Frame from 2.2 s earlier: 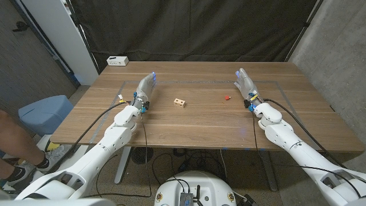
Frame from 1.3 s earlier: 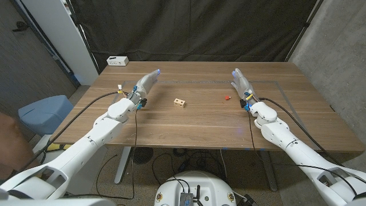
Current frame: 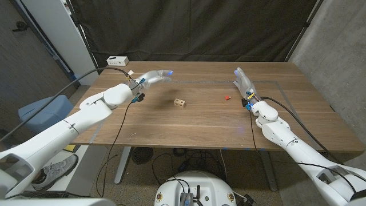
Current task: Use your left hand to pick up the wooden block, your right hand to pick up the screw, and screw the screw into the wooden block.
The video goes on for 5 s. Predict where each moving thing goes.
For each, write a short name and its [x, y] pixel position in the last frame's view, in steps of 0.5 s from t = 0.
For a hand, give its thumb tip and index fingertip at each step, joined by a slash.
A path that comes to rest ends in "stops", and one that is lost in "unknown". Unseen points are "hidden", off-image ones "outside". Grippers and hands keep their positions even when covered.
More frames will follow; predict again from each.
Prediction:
left hand: [170, 80]/[172, 72] [172, 84]/[176, 76] [174, 89]/[181, 80] [175, 93]/[183, 83] [176, 97]/[184, 86] [176, 99]/[185, 88] [176, 102]/[184, 91] [176, 104]/[184, 95] [176, 107]/[184, 99] stops

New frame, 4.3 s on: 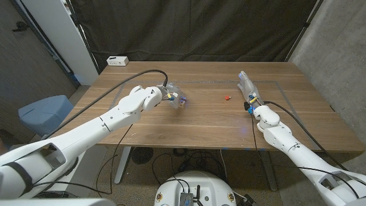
wooden block with holes: [180, 103] [180, 103] [180, 103] [180, 102] [180, 102] [180, 102] [181, 102] [182, 102] [182, 101] [182, 98] [182, 93]
left hand: [177, 108]/[185, 100] [177, 108]/[185, 100] [177, 108]/[186, 100] [177, 108]/[186, 100] [177, 108]/[185, 100] [177, 107]/[186, 101] [178, 106]/[186, 100] [179, 106]/[185, 99] [179, 105]/[184, 97] [179, 102]/[182, 94] [179, 98]/[182, 90]

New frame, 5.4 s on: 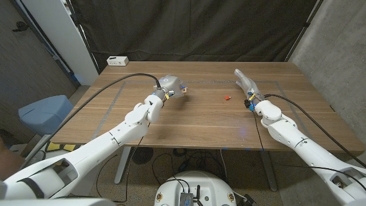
wooden block with holes: [183, 90] [185, 88] [187, 87] [191, 85] [194, 83] [196, 84] [195, 85] [195, 86] [197, 86] [200, 86] [202, 87]
left hand: [181, 95]/[182, 86] [183, 93]/[185, 85] [185, 92]/[188, 84] [190, 89]/[192, 81] [193, 88]/[194, 80] [195, 88]/[196, 80] [195, 89]/[195, 81] [195, 90]/[196, 82] [196, 90]/[197, 82] [199, 91]/[200, 83] [202, 91]/[203, 83]
right hand: [236, 82]/[235, 73] [236, 81]/[234, 73] [235, 80]/[232, 74] [232, 78]/[234, 73] [230, 81]/[233, 74] [230, 84]/[230, 76] [230, 87]/[230, 78] [231, 90]/[229, 81] [231, 93]/[228, 83] [231, 95]/[228, 84] [231, 96]/[227, 86]

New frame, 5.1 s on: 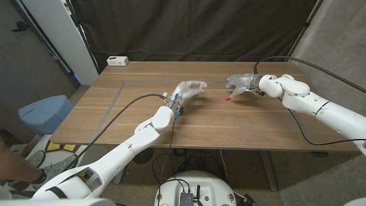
wooden block with holes: [203, 87] [206, 88] [207, 88] [209, 88] [210, 89] stops
left hand: [203, 92]/[204, 84] [206, 92]/[206, 84] [207, 92]/[208, 85] [209, 93]/[209, 85] [210, 94]/[210, 86] stops
right hand: [230, 97]/[227, 86] [230, 98]/[226, 87] [229, 99]/[225, 88] [229, 99]/[223, 89] [229, 100]/[223, 90] [229, 100]/[223, 90] [229, 100]/[223, 91] [230, 101]/[223, 93] [230, 102]/[224, 94] stops

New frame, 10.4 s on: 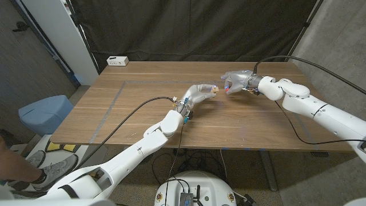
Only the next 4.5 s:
red-headed screw: [227, 90] [227, 86] [228, 81] [228, 77] [229, 73] [228, 69] [229, 66] [230, 65] [229, 67] [228, 69]
right hand: [228, 93]/[226, 88] [227, 89]/[227, 83] [227, 85]/[228, 79] [227, 81]/[228, 75] [227, 77]/[229, 72] [226, 73]/[229, 68] [226, 69]/[229, 65] [226, 68]/[230, 64] [225, 69]/[228, 66] [224, 71]/[227, 69]

